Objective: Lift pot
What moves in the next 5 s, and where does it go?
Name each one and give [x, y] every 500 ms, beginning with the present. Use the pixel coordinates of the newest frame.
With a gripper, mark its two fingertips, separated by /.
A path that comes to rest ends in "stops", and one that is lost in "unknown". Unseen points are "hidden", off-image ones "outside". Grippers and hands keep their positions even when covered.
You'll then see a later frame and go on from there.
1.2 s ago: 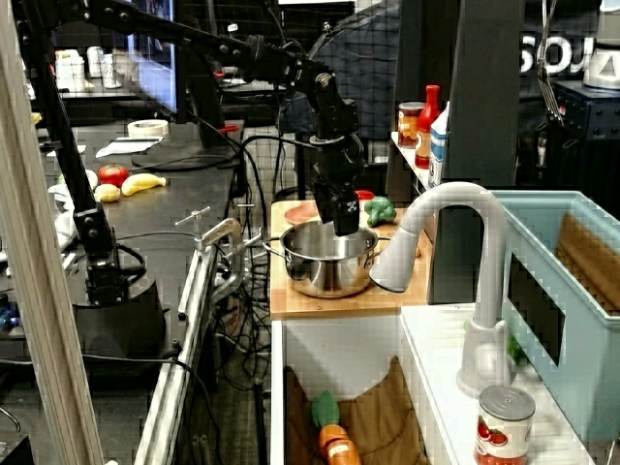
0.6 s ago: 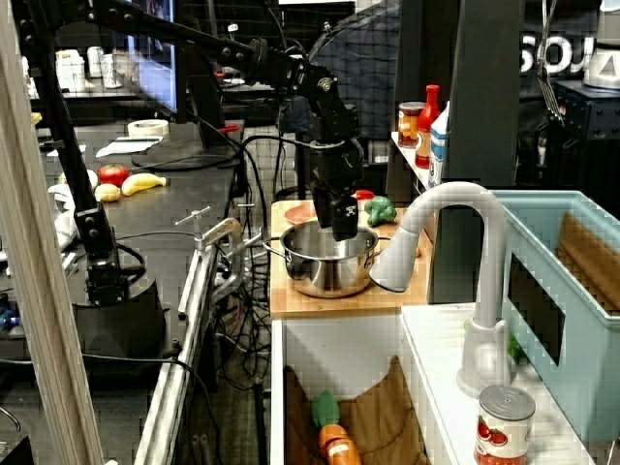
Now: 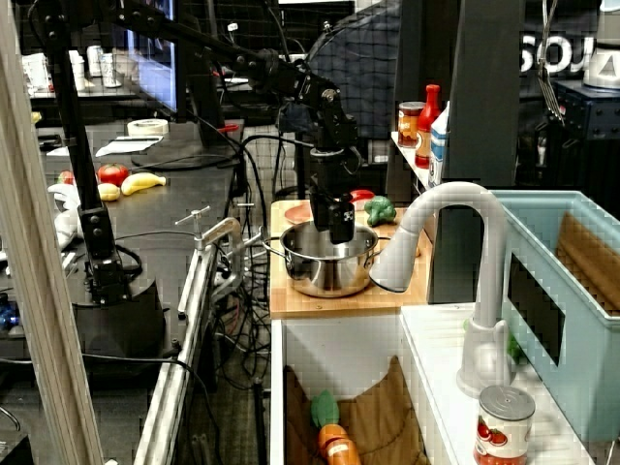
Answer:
stainless steel pot: [328, 259] [328, 259] [328, 259] [328, 259] [328, 259] [328, 258] [322, 257] [314, 257] [306, 257] [301, 253] [299, 247]
black robot gripper: [322, 230]/[341, 242] [321, 237]/[339, 250] [320, 255]/[338, 269] [320, 266]/[336, 280] [320, 269]/[335, 283] [321, 272]/[332, 286] [321, 274]/[329, 286] [321, 275]/[327, 285] [321, 277]/[325, 283] [320, 272]/[323, 277] [320, 262]/[323, 266]

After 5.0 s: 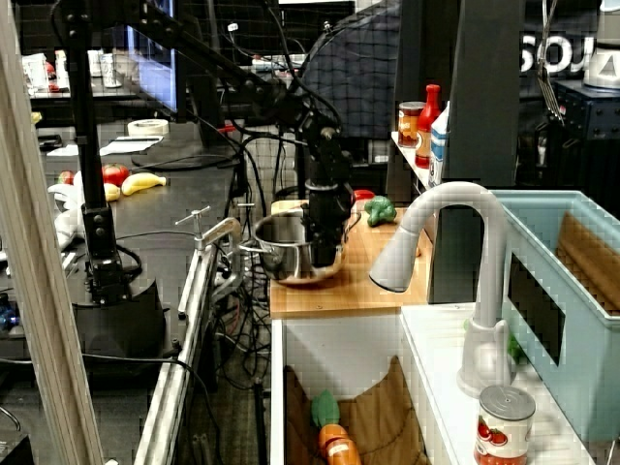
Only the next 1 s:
stainless steel pot: [299, 247] [299, 229] [299, 219]
black robot gripper: [320, 262]/[323, 266] [320, 242]/[323, 247] [321, 231]/[324, 235]

